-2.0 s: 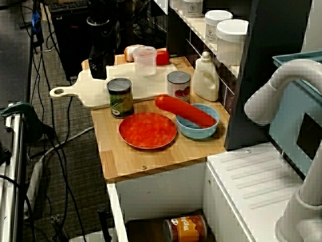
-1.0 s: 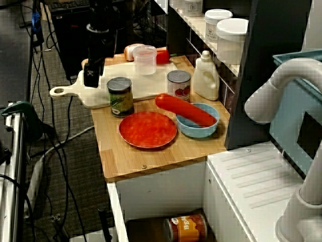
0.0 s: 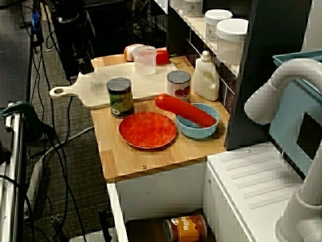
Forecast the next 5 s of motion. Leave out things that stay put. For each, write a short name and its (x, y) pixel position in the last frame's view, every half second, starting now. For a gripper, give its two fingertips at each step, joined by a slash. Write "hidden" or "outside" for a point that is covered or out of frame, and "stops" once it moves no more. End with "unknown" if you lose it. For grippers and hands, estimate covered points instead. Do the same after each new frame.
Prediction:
black robot gripper: (87, 73)/(89, 59) (96, 84)/(98, 70) (102, 90)/(102, 76) (101, 92)/(102, 78) (103, 93)/(104, 79) (106, 89)/(106, 76) (108, 88)/(107, 75) (109, 85)/(109, 72) (116, 76)/(115, 64) (114, 79)/(114, 66) (92, 82)/(94, 70)

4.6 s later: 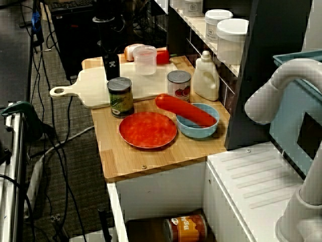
black robot gripper: (113, 79)/(113, 67) (88, 85)/(90, 71) (70, 96)/(75, 81) (63, 106)/(70, 90) (68, 114)/(75, 97) (76, 110)/(82, 100) (81, 107)/(86, 100) (86, 104)/(89, 100) (93, 105)/(95, 101) (100, 106)/(102, 103) (106, 109)/(108, 105)

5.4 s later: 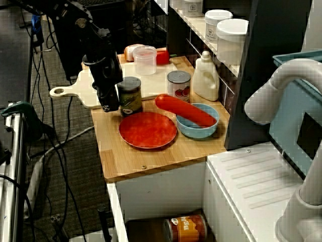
green-labeled can: (130, 96) (136, 95) (141, 94) (147, 94) (152, 93) (154, 93) stops
black robot gripper: (111, 111)/(113, 107) (117, 110)/(119, 106) (122, 111)/(124, 107) (129, 111)/(130, 107) (134, 110)/(135, 106) (136, 110)/(137, 106) (136, 109)/(137, 105) (126, 111)/(127, 107) (121, 109)/(121, 105) (117, 109)/(117, 105) (113, 110)/(114, 106)

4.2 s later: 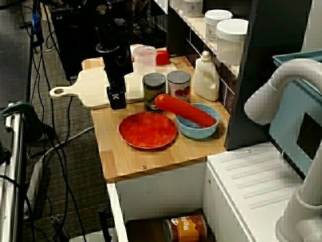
black robot gripper: (119, 108)/(119, 104) (115, 110)/(116, 106) (114, 111)/(115, 107) (116, 113)/(117, 109) (119, 117)/(119, 113) (122, 121)/(123, 117) (121, 120)/(122, 116) (124, 118)/(125, 114) (127, 115)/(128, 111) (130, 114)/(132, 108) (133, 114)/(136, 104)

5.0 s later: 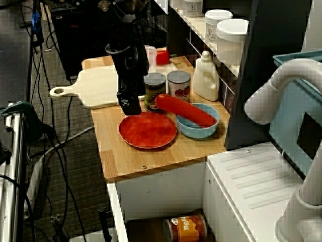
red toy sausage: (186, 110) (186, 110) (186, 110) (186, 110) (186, 110) (186, 110) (186, 110) (187, 109) (182, 109) (173, 99) (165, 88)
black robot gripper: (133, 114)/(136, 104) (140, 116)/(143, 103) (147, 118)/(151, 101) (154, 120)/(157, 102) (157, 122)/(161, 103) (160, 122)/(164, 105) (166, 119)/(169, 105) (171, 117)/(175, 106) (166, 117)/(169, 107) (157, 106)/(160, 96) (148, 95)/(151, 85)

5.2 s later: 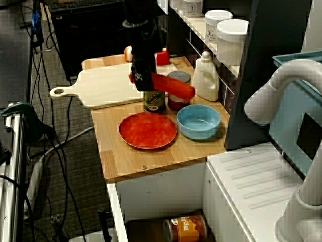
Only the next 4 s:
red toy sausage: (162, 84) (147, 63) (138, 46) (132, 41) (129, 39) (127, 39) (125, 46) (124, 55) (125, 59)
black robot gripper: (145, 90)/(148, 81) (129, 69)/(132, 61) (116, 51)/(120, 43) (112, 47)/(117, 40) (111, 46)/(116, 39) (109, 46)/(114, 39) (107, 52)/(113, 45) (107, 62)/(113, 54) (109, 66)/(115, 58)

